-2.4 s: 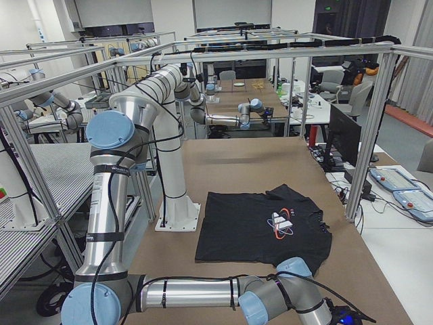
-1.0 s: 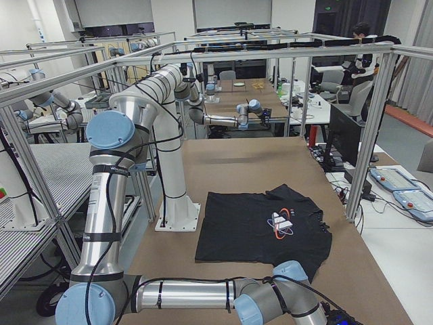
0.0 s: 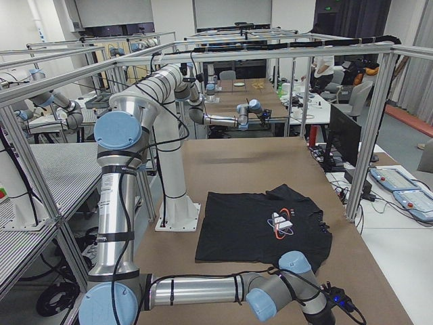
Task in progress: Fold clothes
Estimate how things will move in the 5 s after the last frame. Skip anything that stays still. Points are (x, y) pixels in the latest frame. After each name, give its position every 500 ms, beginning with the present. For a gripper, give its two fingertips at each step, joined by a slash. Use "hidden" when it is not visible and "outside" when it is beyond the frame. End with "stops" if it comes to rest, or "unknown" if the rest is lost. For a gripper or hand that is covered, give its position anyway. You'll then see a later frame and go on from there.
left gripper: outside outside (315, 289)/(314, 284) (313, 290)/(312, 285) (309, 290)/(308, 287) (308, 280)/(307, 277) (307, 263)/(307, 260) (300, 248)/(299, 246) (292, 237)/(291, 235) (288, 237)/(287, 235) (284, 236)/(283, 234)
right gripper: (265, 129)/(266, 127) (266, 129)/(267, 127) (267, 129)/(268, 127) (267, 128)/(268, 127) (267, 128)/(268, 127) (267, 128)/(268, 127) (267, 129)/(268, 127) (267, 129)/(268, 128) (269, 133)/(271, 132) (277, 145)/(278, 143) (285, 156)/(285, 154)

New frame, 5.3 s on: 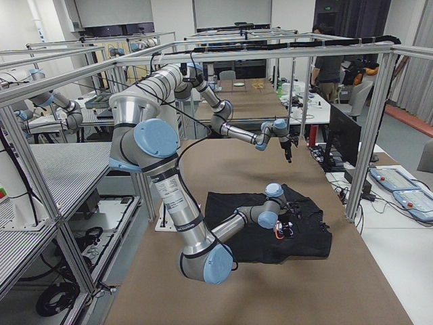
left gripper: (281, 236)/(281, 234) (285, 240)/(284, 238) (286, 241)/(286, 239) (287, 243)/(286, 241) (288, 244)/(287, 242) (288, 246)/(287, 243) (289, 248)/(288, 244) (290, 250)/(288, 245) (288, 251)/(287, 245) (269, 252)/(268, 247) (242, 255)/(241, 250)
right gripper: (290, 163)/(290, 161) (287, 176)/(287, 174) (285, 183)/(285, 181) (284, 186)/(283, 185) (284, 188)/(283, 186) (284, 190)/(283, 188) (286, 194)/(286, 192) (288, 199)/(288, 197) (283, 199)/(283, 197) (264, 193)/(263, 191) (255, 189)/(254, 187)

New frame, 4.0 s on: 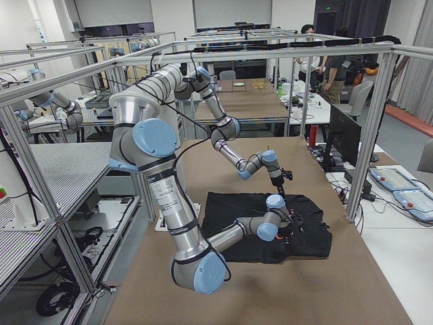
left gripper: (289, 251)/(288, 245) (270, 252)/(268, 247) (244, 255)/(243, 250) (212, 259)/(212, 254) (193, 260)/(193, 256) (193, 257)/(193, 254) (194, 254)/(194, 252) stops
right gripper: (284, 200)/(283, 198) (265, 194)/(264, 192) (255, 190)/(254, 188) (253, 187)/(253, 185) (251, 186)/(251, 184) (249, 186)/(249, 184) (244, 187)/(244, 185) (228, 190)/(228, 188) (212, 193)/(212, 191) (208, 194)/(208, 192) (208, 192)/(208, 191)

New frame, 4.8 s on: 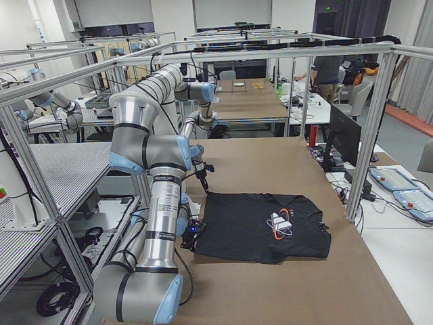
black printed T-shirt: (262, 227) (262, 227) (262, 226) (264, 225) (271, 224) (278, 225) (285, 226) (290, 227) stops
left gripper: (194, 252)/(194, 250) (195, 248)/(195, 246) (197, 244)/(197, 242) (209, 239)/(209, 237) (240, 235)/(240, 233) (265, 238)/(265, 236) (290, 242)/(289, 239) (307, 244)/(306, 242) (315, 247)/(314, 243) (305, 251)/(303, 246) (279, 256)/(278, 250)
right gripper: (208, 194)/(208, 192) (208, 190)/(208, 188) (208, 185)/(208, 184) (214, 181)/(214, 180) (231, 177)/(231, 176) (250, 178)/(250, 176) (270, 178)/(270, 177) (284, 181)/(284, 179) (292, 186)/(292, 185) (296, 188)/(296, 186) (297, 186)/(298, 184)

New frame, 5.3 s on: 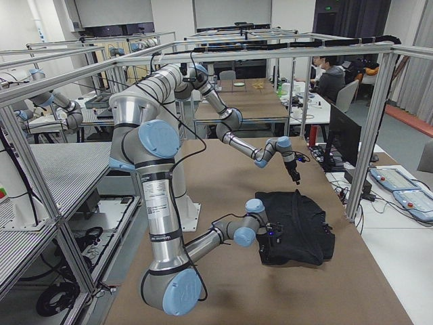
black printed T-shirt: (293, 228) (293, 228) (292, 227) (278, 229) (253, 232) (243, 233) stops
left gripper: (264, 259)/(263, 253) (264, 257)/(263, 253) (263, 255)/(263, 253) (249, 248)/(249, 247) (225, 238)/(226, 236) (217, 234)/(219, 233) (216, 235)/(220, 232) (217, 235)/(221, 232) (218, 236)/(223, 233) stops
right gripper: (298, 185)/(298, 183) (298, 185)/(298, 183) (298, 185)/(298, 183) (298, 185)/(298, 183) (298, 187)/(298, 184) (289, 189)/(291, 187) (277, 193)/(279, 191) (265, 195)/(267, 193) (254, 195)/(257, 194) stops

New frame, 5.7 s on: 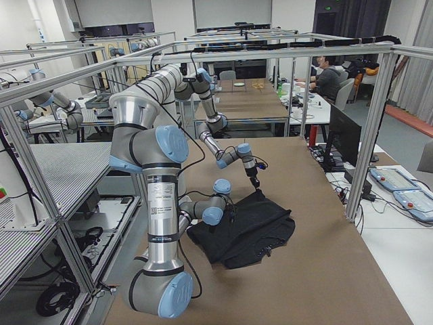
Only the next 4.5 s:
black printed T-shirt: (244, 231) (265, 226) (268, 226) (271, 226) stops
left gripper: (222, 234)/(226, 231) (223, 233)/(227, 230) (225, 229)/(230, 226) (227, 224)/(232, 222) (231, 221)/(235, 220) (233, 221)/(236, 220) (230, 224)/(234, 222) (227, 226)/(231, 224) stops
right gripper: (257, 190)/(258, 190) (291, 192)/(292, 192) (299, 192)/(301, 191) (307, 192)/(310, 191) stops

